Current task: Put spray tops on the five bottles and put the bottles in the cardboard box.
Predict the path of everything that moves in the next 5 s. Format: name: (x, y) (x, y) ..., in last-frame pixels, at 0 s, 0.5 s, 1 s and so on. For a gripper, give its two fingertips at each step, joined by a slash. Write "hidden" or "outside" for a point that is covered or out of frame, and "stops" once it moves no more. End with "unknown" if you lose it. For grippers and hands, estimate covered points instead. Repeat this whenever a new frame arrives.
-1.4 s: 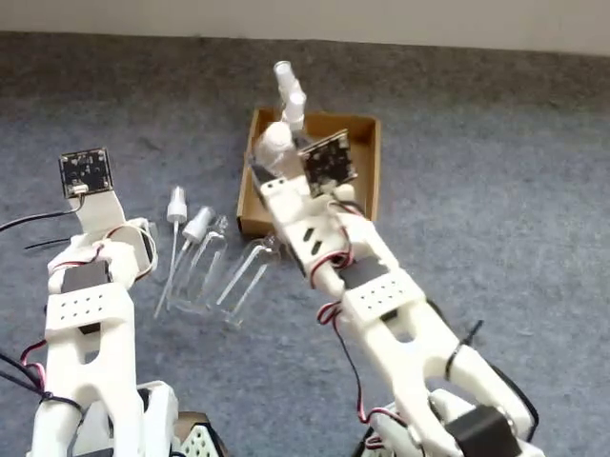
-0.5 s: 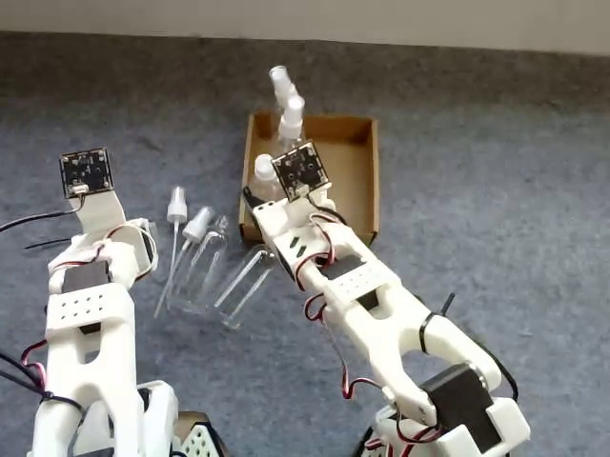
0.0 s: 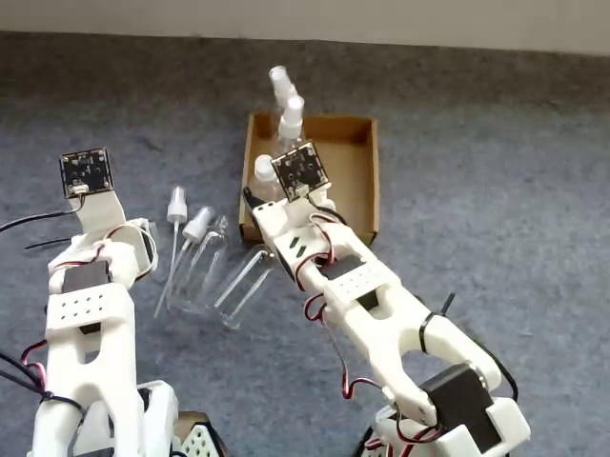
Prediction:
clear bottle with white spray top: (270, 189) (272, 190) (274, 191) (275, 191) hidden hidden hidden (277, 192) (276, 186) (278, 183) (284, 191)
clear plastic bottle: (247, 283) (247, 283) (247, 283) (247, 283) (247, 283) (247, 283) (247, 283) (247, 283) (259, 287) (311, 297) (404, 298)
right gripper: (245, 188)/(285, 170) (246, 186)/(289, 169) (247, 185)/(293, 168) (245, 176)/(294, 160) (232, 141)/(284, 126) (229, 202)/(278, 189) (228, 256)/(271, 250) (229, 283)/(265, 288) (241, 288)/(274, 295) (292, 299)/(326, 302) (389, 305)/(424, 303)

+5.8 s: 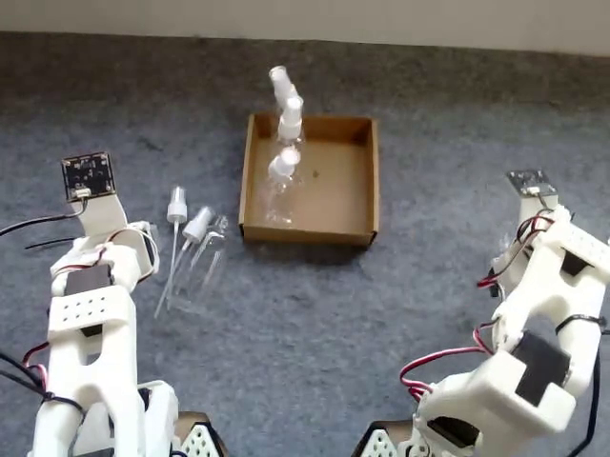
right gripper: (494, 296)/(522, 298) (491, 295)/(521, 296) (486, 283)/(517, 286) (478, 284)/(512, 287) (482, 277)/(515, 280) (484, 273)/(517, 276) (484, 273)/(517, 276) (483, 275)/(516, 278) (481, 279)/(514, 282) stops

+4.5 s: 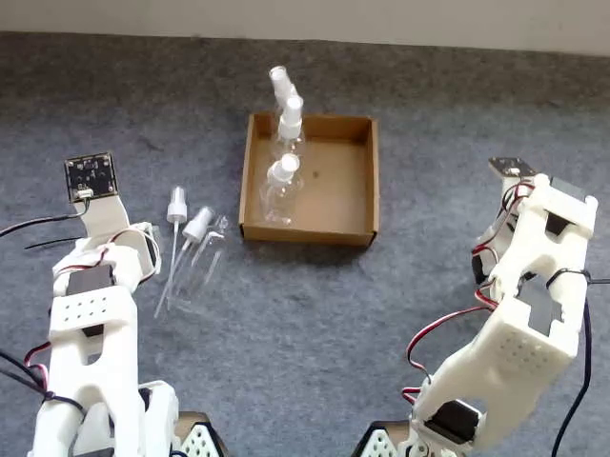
clear plastic bottle: hidden hidden hidden hidden hidden (441, 309) (416, 296) (389, 279) (361, 259) (346, 258) (330, 257)
white spray top with tube: (175, 231) (175, 231) (175, 231) (175, 231) (175, 231) (175, 231) (175, 231) (145, 196) (88, 129) (224, 116) (361, 103)
left gripper: (122, 252)/(139, 250) (122, 252)/(139, 250) (122, 252)/(139, 250) (122, 252)/(139, 250) (128, 224)/(152, 224) (136, 188)/(168, 190) (158, 201)/(181, 203) (137, 171)/(158, 173) (79, 103)/(103, 105) (224, 74)/(255, 83) (368, 45)/(407, 62)
right gripper: (478, 283)/(513, 286) (478, 283)/(513, 286) (477, 281)/(512, 285) (474, 278)/(510, 284) (445, 286)/(486, 288) (410, 297)/(456, 292) (388, 299)/(433, 287) (365, 286)/(410, 270) (341, 259)/(386, 243) (324, 254)/(368, 234) (306, 248)/(350, 226)

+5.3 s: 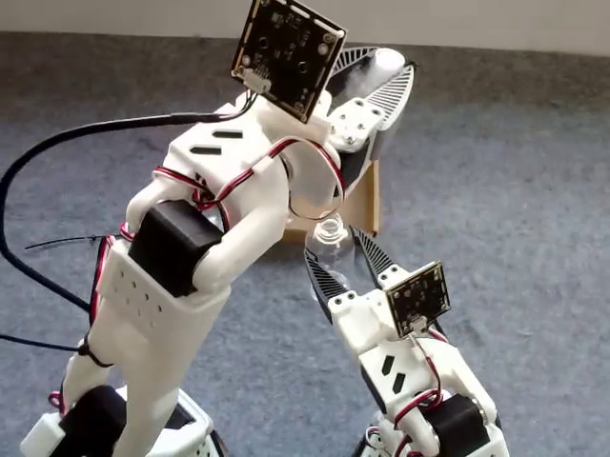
clear plastic bottle: (330, 257) (330, 257) (330, 257) (330, 258) (330, 259) (330, 257) (331, 259) (340, 256) (360, 240) (379, 225) (373, 180)
white spray top with tube: (368, 106) (364, 116) (357, 143) (348, 180) (339, 218) (331, 224) (328, 229) (335, 229) (353, 214) (371, 200) (368, 155)
left gripper: (376, 49)/(415, 65) (373, 61)/(411, 78) (363, 93)/(399, 110) (349, 139)/(380, 155) (335, 184)/(362, 200) (318, 179)/(349, 194) (297, 165)/(333, 181) (269, 180)/(303, 195) (218, 193)/(251, 206) (167, 205)/(199, 216) (143, 221)/(171, 227)
right gripper: (306, 248)/(350, 226) (306, 248)/(350, 226) (306, 249)/(350, 226) (305, 250)/(350, 227) (305, 250)/(350, 227) (305, 248)/(349, 226) (304, 249)/(348, 228) (311, 245)/(356, 223) (330, 226)/(377, 204) (349, 207)/(399, 186) (346, 162)/(393, 147)

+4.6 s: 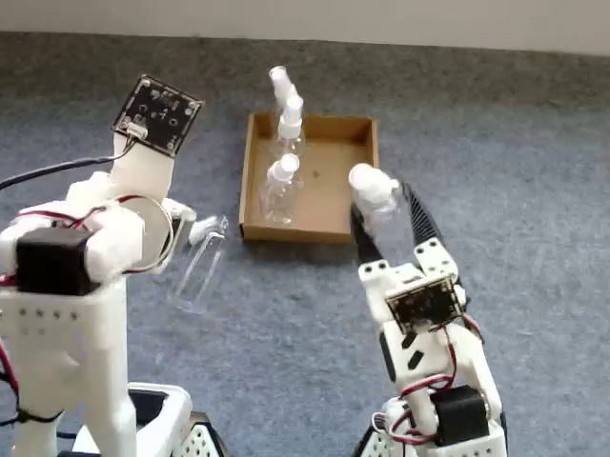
clear plastic bottle: (383, 222) (370, 169) (357, 116) (355, 120) (353, 123) (351, 125) (355, 124) (359, 128) (354, 131) (349, 132) (349, 132)
white spray top with tube: (375, 197) (366, 144) (357, 91) (355, 95) (353, 98) (352, 101) (357, 99) (363, 105) (359, 108) hidden hidden
left gripper: (157, 208)/(189, 218) (140, 224)/(167, 229) (122, 240)/(145, 241) (122, 240)/(145, 241) (122, 240)/(145, 241) (122, 240)/(145, 241) (122, 240)/(145, 241) (122, 240)/(145, 241) (122, 240)/(145, 241) (122, 240)/(145, 241) outside
right gripper: (353, 204)/(403, 182) (344, 152)/(390, 138) (335, 100)/(377, 94) (333, 103)/(375, 98) (331, 106)/(372, 101) (331, 108)/(371, 104) (335, 107)/(375, 104) (338, 114)/(379, 109) (338, 106)/(382, 100) (341, 67)/(388, 62) (300, 95)/(346, 89)

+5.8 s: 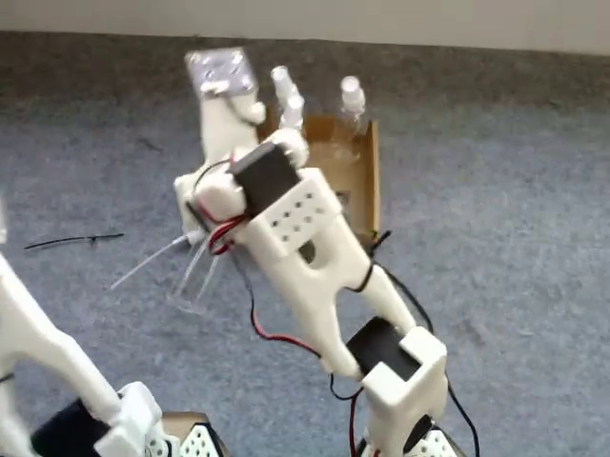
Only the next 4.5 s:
clear plastic bottle: (201, 268) hidden hidden hidden hidden hidden hidden hidden (201, 270) (225, 258)
white spray top with tube: (176, 244) (176, 244) (176, 244) (171, 237) (167, 233) (166, 232) (163, 229) (161, 227) stops
right gripper: (189, 224)/(227, 215) (178, 261)/(217, 260) (177, 273)/(218, 274) (177, 273)/(218, 275) (176, 272)/(217, 274) (177, 273)/(217, 275) (179, 275)/(216, 278) (180, 277)/(215, 281) (183, 277)/(217, 279) (213, 275)/(247, 258)

